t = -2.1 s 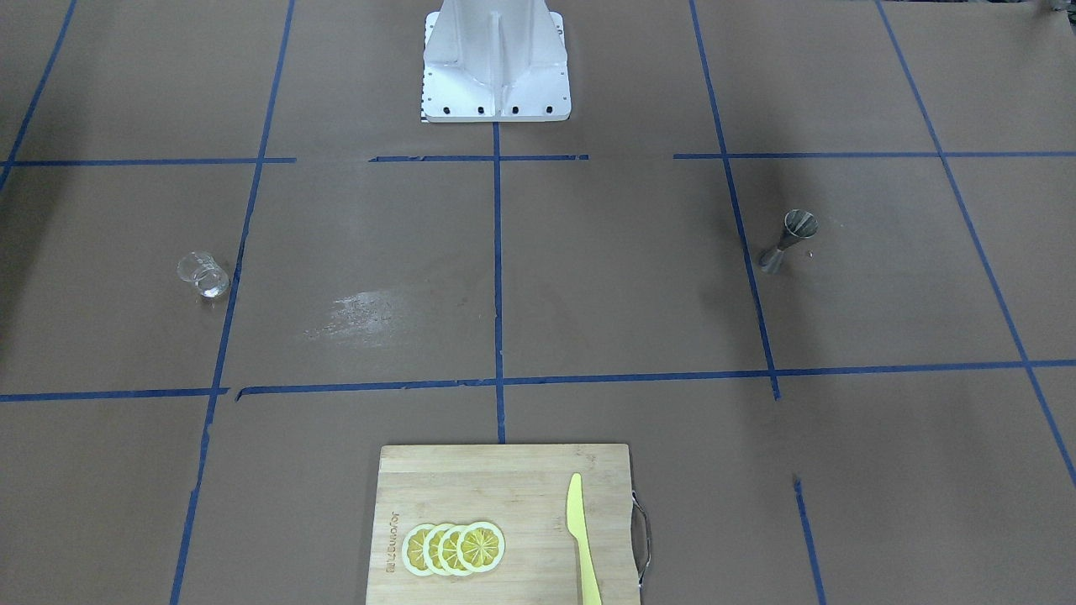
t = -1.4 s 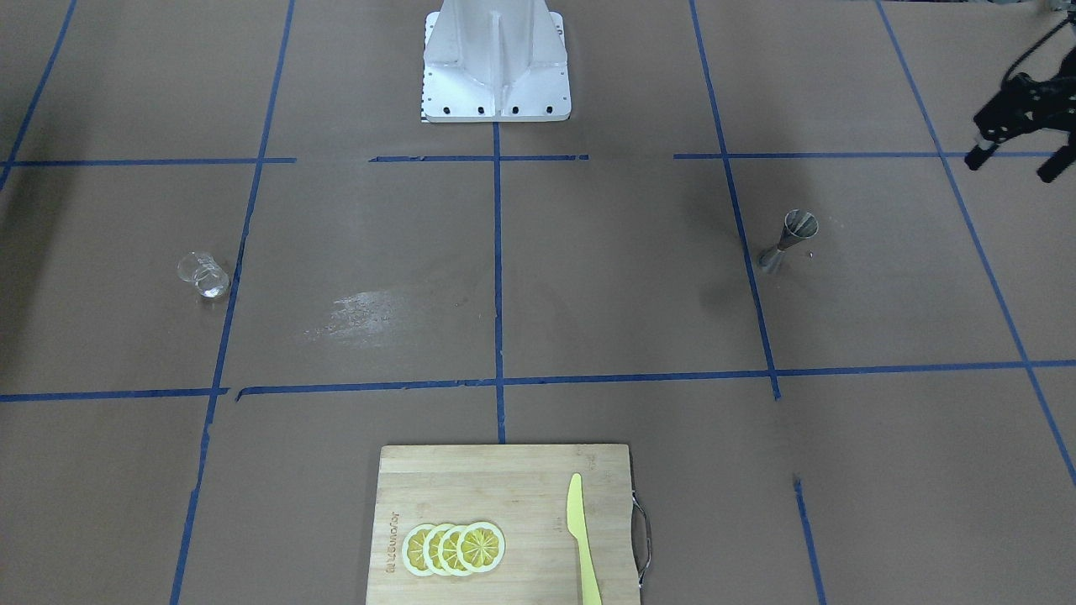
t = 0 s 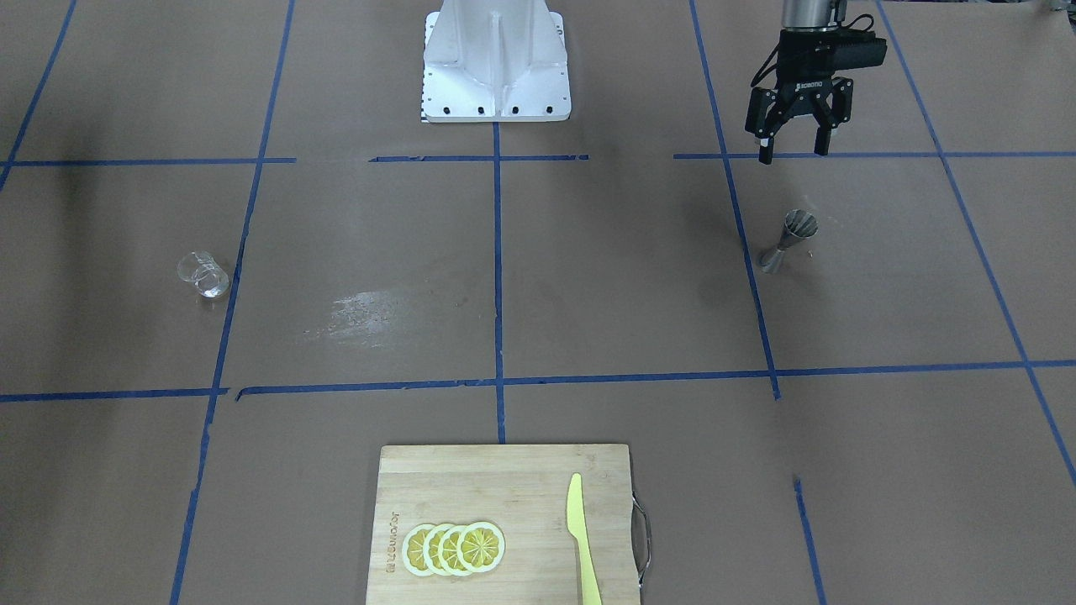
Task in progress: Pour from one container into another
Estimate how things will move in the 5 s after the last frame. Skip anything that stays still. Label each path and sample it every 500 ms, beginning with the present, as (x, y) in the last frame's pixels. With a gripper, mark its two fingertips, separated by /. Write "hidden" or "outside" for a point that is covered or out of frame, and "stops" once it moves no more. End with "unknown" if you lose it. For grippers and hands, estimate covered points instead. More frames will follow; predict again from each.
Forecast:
steel jigger: (790, 239) (790, 239) (790, 239) (790, 239) (790, 239) (790, 239) (790, 239) (790, 239) (787, 235) (776, 223) (769, 217)
robot's left gripper: (819, 158)/(767, 165) (815, 191)/(763, 201) (804, 222)/(752, 232) (803, 236)/(753, 246) (808, 241)/(762, 252) (805, 246)/(765, 256) (801, 253)/(767, 261) (802, 258)/(774, 265) (791, 260)/(779, 263) (778, 246)/(765, 249) (773, 241)/(760, 243)
robot's right gripper: outside outside (5, 147)/outside (43, 131)/outside (97, 143)/(35, 139) (113, 143)/(51, 139) (115, 143)/(53, 139) (116, 141)/(54, 137) (121, 141)/(60, 137) (157, 155)/(96, 151) (202, 169)/(140, 168)

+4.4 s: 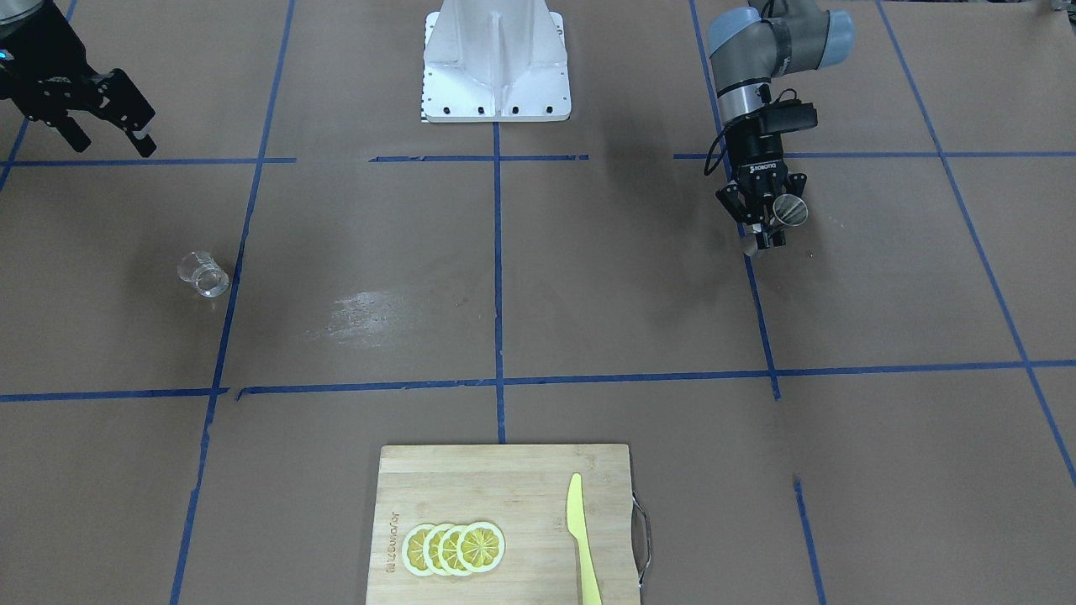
steel jigger: (777, 223) (770, 217) (758, 214) (738, 215) (721, 217) (720, 218) (720, 220) (724, 225) (731, 231) stops
robot's left gripper: (779, 248)/(766, 250) (775, 242)/(762, 244) (758, 241)/(745, 240) (735, 244)/(721, 241) (715, 247)/(700, 243) (714, 249)/(698, 245) (715, 250)/(699, 247) (720, 255)/(705, 252) (726, 262)/(711, 259) stops
robot's right gripper: (148, 152)/(87, 148) (198, 167)/(136, 165) (219, 194)/(156, 196) (206, 211)/(142, 216) (191, 224)/(126, 230) (214, 237)/(148, 243) (224, 260)/(159, 263) (228, 258)/(163, 263) (232, 259)/(167, 266) (240, 267)/(177, 274) (247, 276)/(184, 285)

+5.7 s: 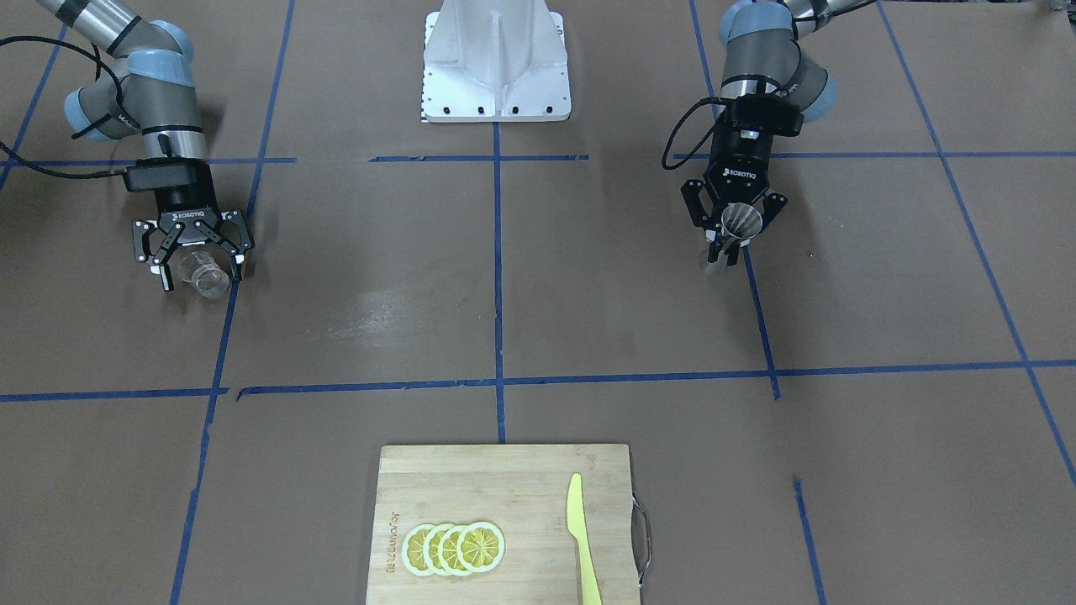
clear glass measuring cup: (203, 276) (200, 276) (196, 276) (202, 276) (239, 277) (299, 261) (337, 253) (360, 248) (370, 245) (379, 242) (391, 236)
steel jigger: (735, 235) (713, 238) (692, 241) (657, 243) (580, 238) (537, 237) (505, 239) (484, 240) (473, 239) (462, 239) (457, 239)
robot's left gripper: (730, 265)/(714, 263) (726, 267)/(711, 264) (718, 268)/(702, 265) (652, 275)/(636, 271) (571, 268)/(557, 263) (532, 267)/(518, 261) (499, 269)/(486, 263) (478, 264)/(466, 257) (464, 262)/(452, 255) stops
robot's right gripper: (237, 283)/(173, 291) (231, 288)/(184, 295) (224, 290)/(190, 297) (221, 292)/(185, 302) (279, 295)/(243, 308) (336, 278)/(301, 292) (366, 263)/(332, 277) (385, 265)/(352, 278) (395, 264)/(364, 276) (397, 261)/(368, 272) (413, 252)/(388, 261)

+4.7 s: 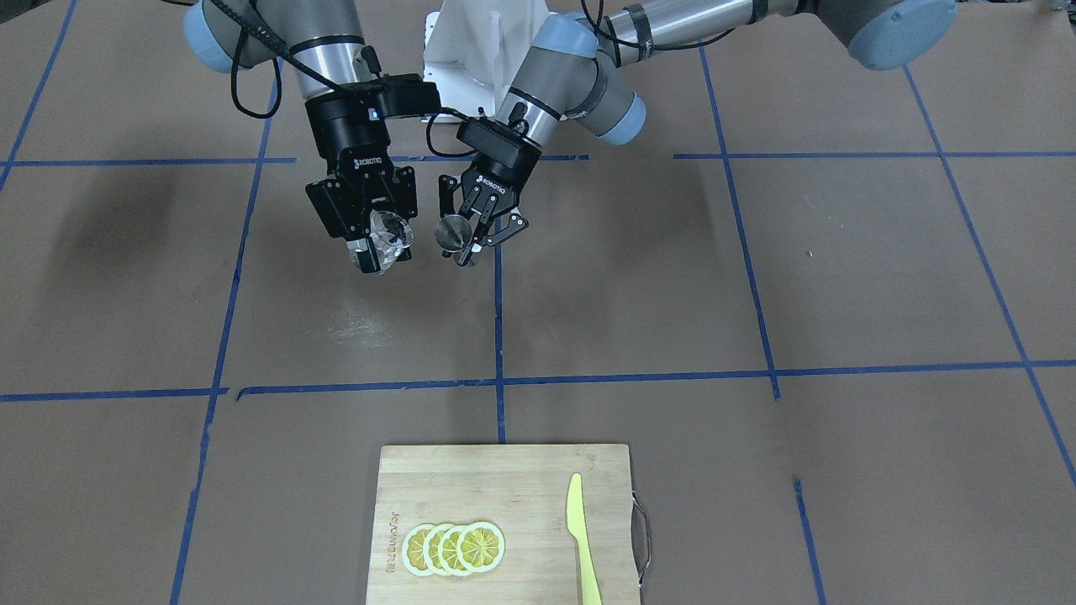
clear glass measuring cup: (383, 240) (396, 233) (409, 225) (414, 219) (415, 215) (414, 213) (412, 212) (412, 208) (412, 205) stops
robot's right gripper: (401, 259)/(374, 270) (417, 249)/(393, 257) (424, 243)/(404, 248) (429, 238)/(411, 240) (426, 235)/(413, 233) (422, 236)/(410, 233) (416, 237)/(406, 232) (416, 233)/(406, 226) (420, 228)/(409, 220) (425, 225)/(409, 218) (431, 220)/(404, 214)

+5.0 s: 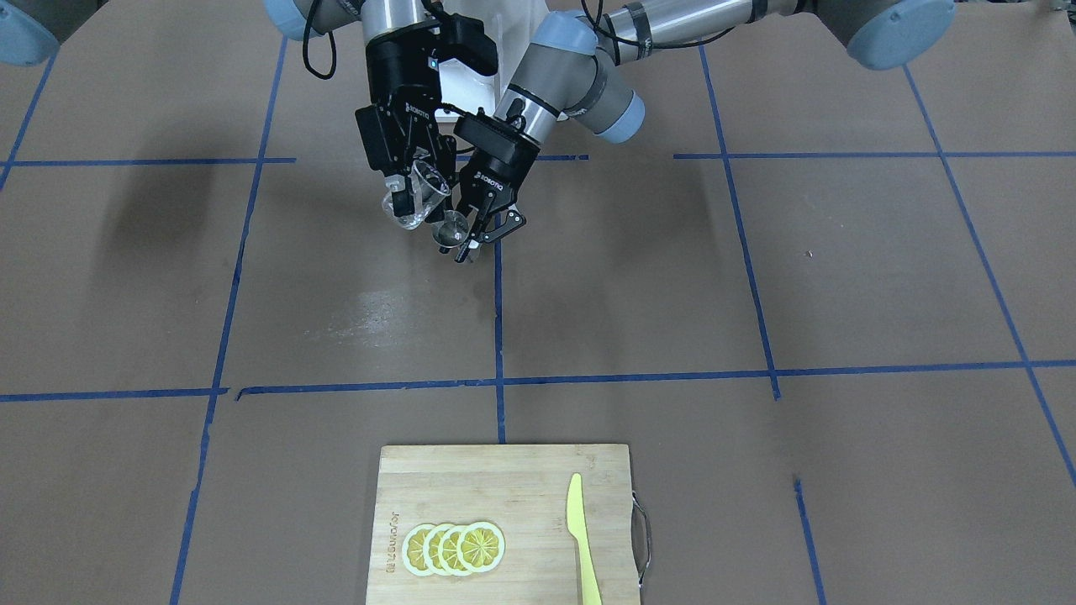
clear glass measuring cup: (417, 197) (371, 212) (325, 228) (275, 246) (226, 263) (187, 271) (175, 270) (185, 268) (196, 266) stops
steel jigger: (456, 235) (462, 227) (474, 221) (576, 240) (678, 258) (771, 265) (818, 263) (820, 261) (823, 260) (821, 258) (812, 258)
robot's left gripper: (455, 261)/(443, 253) (453, 257)/(440, 250) (468, 249)/(455, 241) (545, 263)/(531, 256) (670, 292)/(654, 287) (774, 295)/(758, 292) (845, 291)/(830, 291) (848, 291)/(834, 292) (828, 284)/(814, 285) (818, 285)/(805, 286) (810, 285)/(797, 285)
robot's right gripper: (432, 220)/(405, 214) (404, 229)/(365, 226) (349, 252)/(301, 254) (287, 283)/(239, 285) (255, 296)/(217, 296) (206, 299)/(174, 295) (194, 300)/(159, 296) (187, 301)/(150, 298) (210, 294)/(173, 291) (223, 292)/(187, 291) (210, 287)/(174, 287)

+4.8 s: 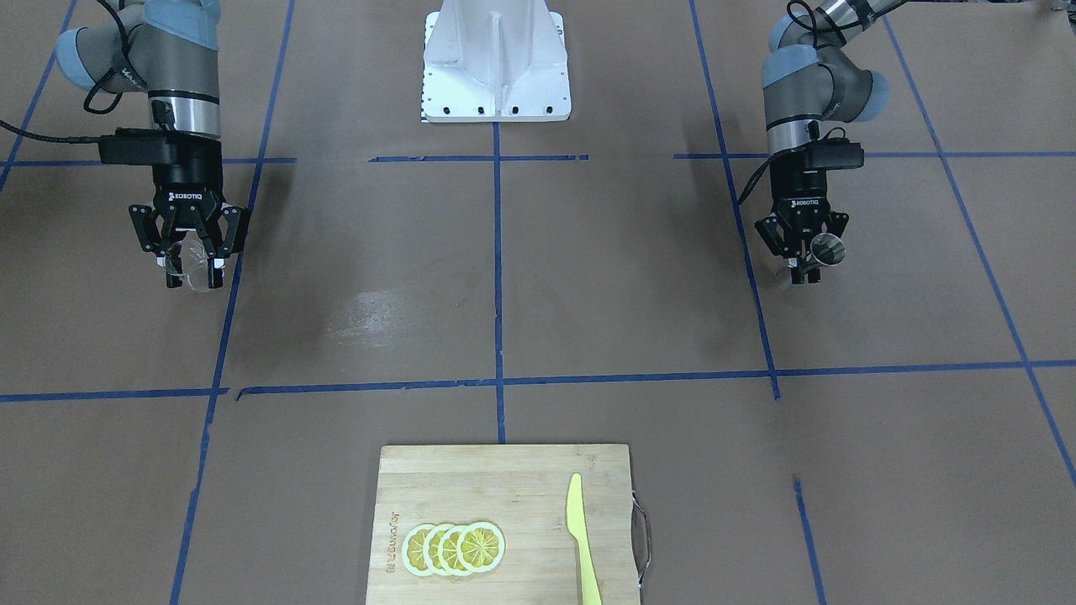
steel jigger: (815, 257) (805, 261) (795, 265) stops
robot's left gripper: (813, 285)/(800, 285) (801, 286)/(788, 286) (793, 289)/(780, 290) (797, 289)/(777, 290) (808, 284)/(767, 286) (809, 272)/(752, 273) (818, 248)/(761, 245) (818, 221)/(759, 212) stops

